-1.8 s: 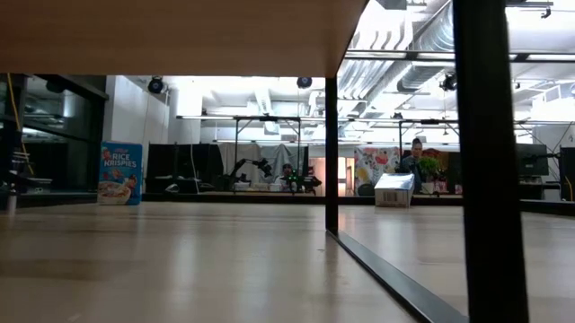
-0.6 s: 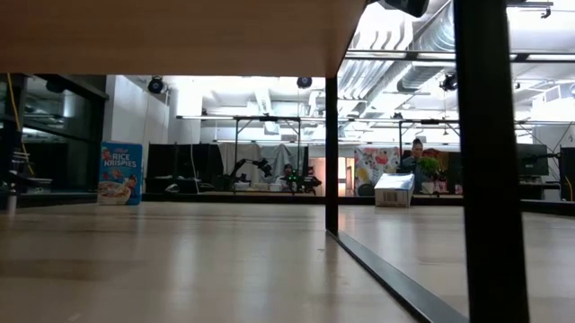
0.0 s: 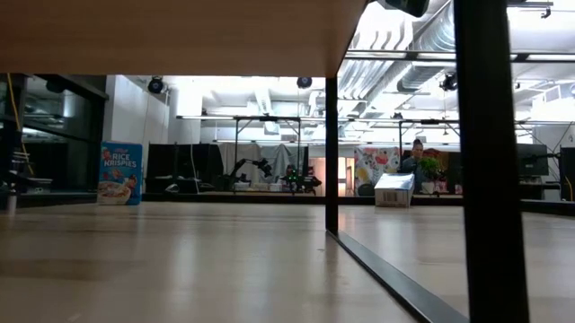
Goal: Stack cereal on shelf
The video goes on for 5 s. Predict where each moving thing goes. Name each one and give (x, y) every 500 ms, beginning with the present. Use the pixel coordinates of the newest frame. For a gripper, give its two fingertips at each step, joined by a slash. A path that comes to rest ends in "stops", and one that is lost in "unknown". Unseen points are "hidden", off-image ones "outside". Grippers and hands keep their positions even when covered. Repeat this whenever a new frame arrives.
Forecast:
robot's right gripper: outside outside (366, 6)/(366, 6) (394, 14)/(394, 14) (416, 17)/(416, 17) (412, 14)/(412, 14) (411, 15)/(411, 15) (411, 15)/(411, 15) outside (354, 30)/(358, 34) (387, 149)/(418, 163)

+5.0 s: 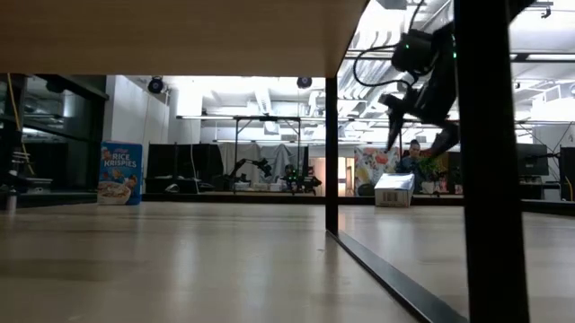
small cereal box with barcode: (394, 190) (394, 190) (394, 190) (394, 190) (386, 161) hidden hidden hidden hidden hidden hidden
robot's right gripper: (387, 149)/(418, 163) (384, 153)/(410, 168) (386, 172)/(413, 186) (392, 180)/(405, 187) (393, 154)/(394, 154) (346, 37)/(346, 38) outside outside outside outside outside

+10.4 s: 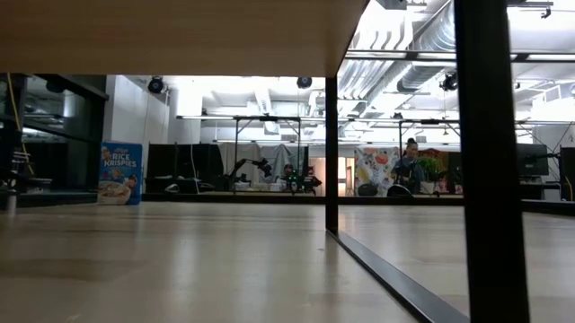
blue Rice Krispies box: (119, 173) (119, 173) (119, 173) (119, 173) (119, 173) (119, 173) (119, 173) (122, 166) (129, 149) hidden hidden
robot's left gripper: outside (167, 35)/(179, 20) (134, 90)/(142, 89) (132, 120)/(140, 122) (125, 131)/(130, 132) (119, 136)/(122, 139) (124, 136)/(130, 139) (103, 145)/(107, 150) (111, 128)/(113, 129) (196, 9)/(200, 2) outside
robot's right gripper: outside outside/(348, 6) outside/(350, 9) outside/(351, 11) outside/(349, 16) outside/(348, 18) outside/(348, 18) outside/(348, 18) outside/(348, 18) (333, 4)/(347, 22) (332, 3)/(346, 22)

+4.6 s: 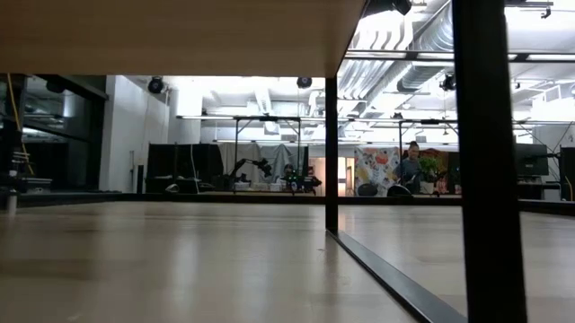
robot's right gripper: (333, 4)/(347, 22) (330, 1)/(345, 21) outside/(342, 18) outside/(346, 22) (335, 4)/(350, 26) (336, 7)/(351, 27) stops

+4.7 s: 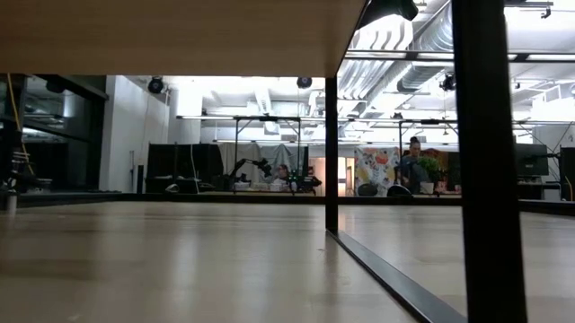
robot's left gripper: outside outside outside outside (157, 13)/(157, 13) outside (154, 13)/(154, 13) (150, 51)/(150, 50) stops
robot's right gripper: (337, 9)/(352, 29) (342, 13)/(357, 33) (342, 9)/(358, 31) (348, 4)/(362, 26) outside outside (444, 23)/(444, 23) (432, 66)/(432, 66) (444, 114)/(444, 114) stops

